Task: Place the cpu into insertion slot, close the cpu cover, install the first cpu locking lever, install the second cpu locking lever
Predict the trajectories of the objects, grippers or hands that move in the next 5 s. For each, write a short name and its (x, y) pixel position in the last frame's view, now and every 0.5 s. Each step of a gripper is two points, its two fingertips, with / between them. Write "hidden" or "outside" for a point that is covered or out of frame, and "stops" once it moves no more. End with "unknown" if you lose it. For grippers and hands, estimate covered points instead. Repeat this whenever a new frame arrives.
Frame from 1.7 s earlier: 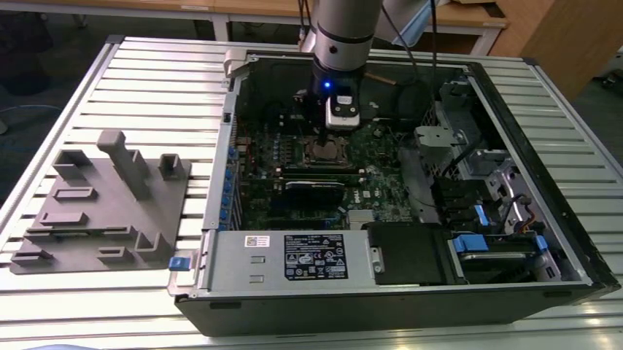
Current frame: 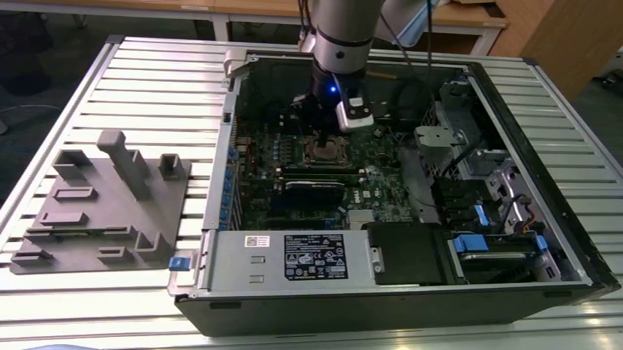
gripper: (323, 144)/(323, 144) (324, 144)/(323, 144) (325, 144)/(324, 144) (325, 144)/(325, 144) (325, 144)/(325, 144) (325, 144)/(325, 144) (320, 145)/(319, 145) (317, 145)/(317, 145) (313, 146)/(313, 146) stops

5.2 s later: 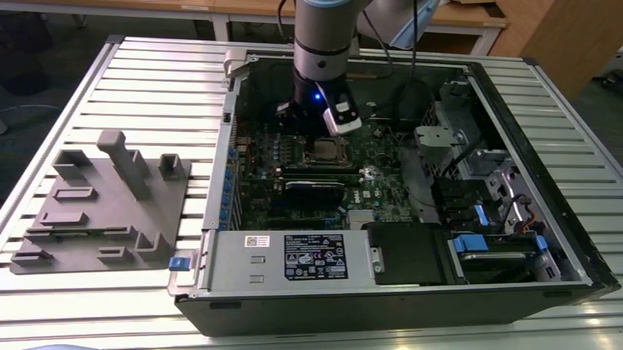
gripper: (310, 147)/(310, 147) (310, 148)/(310, 148) (309, 149)/(309, 149) (309, 150)/(309, 150) (309, 150)/(309, 150) (309, 149)/(309, 149) (309, 146)/(309, 146) (309, 146)/(309, 146) (312, 146)/(311, 146) (318, 146)/(318, 146) (324, 146)/(323, 146)

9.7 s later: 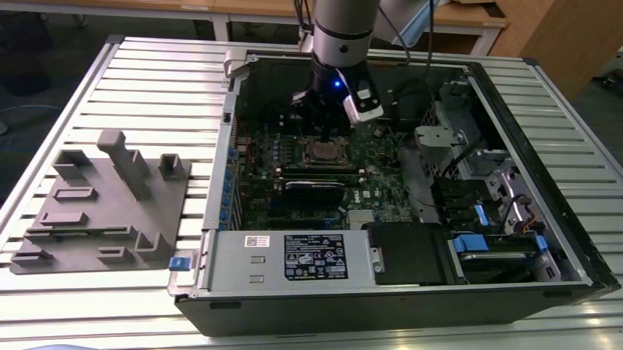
gripper: (325, 139)/(325, 139) (326, 137)/(325, 137) (326, 137)/(325, 137) (322, 137)/(322, 137) (312, 137)/(311, 137) (304, 136)/(304, 136) (299, 136)/(298, 136) (295, 136)/(295, 136) stops

